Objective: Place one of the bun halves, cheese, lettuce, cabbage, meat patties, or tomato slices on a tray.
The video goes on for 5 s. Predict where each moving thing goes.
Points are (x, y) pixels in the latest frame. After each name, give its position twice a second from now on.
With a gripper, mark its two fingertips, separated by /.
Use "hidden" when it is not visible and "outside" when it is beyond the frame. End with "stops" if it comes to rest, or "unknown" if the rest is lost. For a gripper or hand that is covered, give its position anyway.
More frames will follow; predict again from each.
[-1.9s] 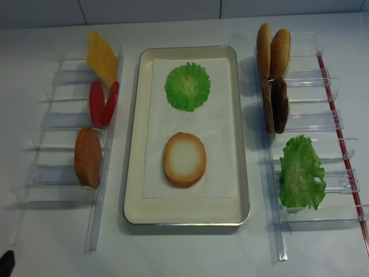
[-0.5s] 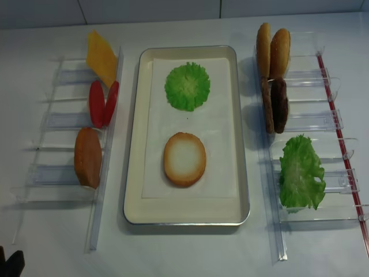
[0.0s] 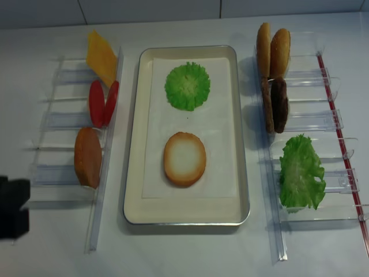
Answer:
red tomato slice: (111, 103) (111, 103) (111, 103) (111, 104) (107, 103) (112, 84) (126, 62) (147, 87) (169, 120) (185, 146) (187, 152)
black robot gripper: (27, 181)/(5, 177) (67, 113)/(49, 115) (117, 88)/(99, 84) (120, 102)/(103, 97) (113, 107)/(105, 104) (112, 83)/(108, 82) (123, 60)/(119, 62) (143, 85)/(139, 88) (164, 118)/(161, 122) (180, 144)/(177, 148) (182, 150)/(179, 154)

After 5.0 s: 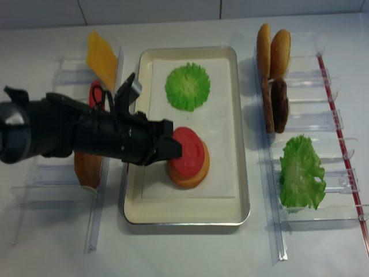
red tomato slice: (186, 152) (194, 151) (194, 152) (191, 155) (190, 155) (190, 155) (190, 157) (190, 158) stops
black robot gripper: (182, 150)/(178, 154) (190, 149)/(186, 153) (189, 150)/(185, 154) (187, 152)/(183, 156) (185, 152)/(182, 156) (184, 153)/(181, 157) (184, 155)/(181, 159) (184, 157)/(181, 161) (186, 158)/(180, 163) (187, 159)/(178, 166) (188, 160)/(177, 167)

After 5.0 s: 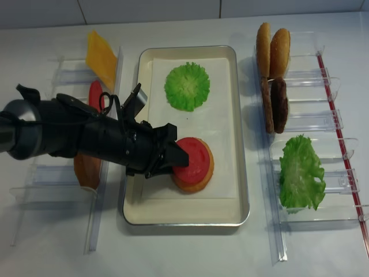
black robot gripper: (188, 160)/(177, 167) (188, 160)/(177, 168) (187, 164)/(176, 171) (185, 165)/(173, 172) (181, 164)/(169, 171) (176, 161)/(162, 167) (170, 158)/(156, 162) (153, 153)/(135, 154) (118, 172)/(99, 175) (42, 210)/(19, 195) (36, 246)/(16, 229)

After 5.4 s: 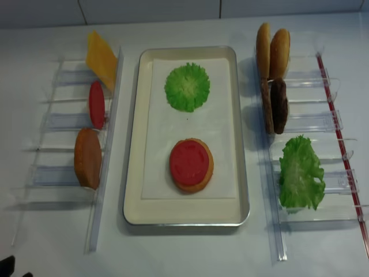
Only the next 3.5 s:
black robot gripper: (31, 274)/(13, 257) (32, 266)/(14, 250) (9, 252)/(5, 250) (6, 251)/(3, 250) (4, 250)/(1, 249) stops

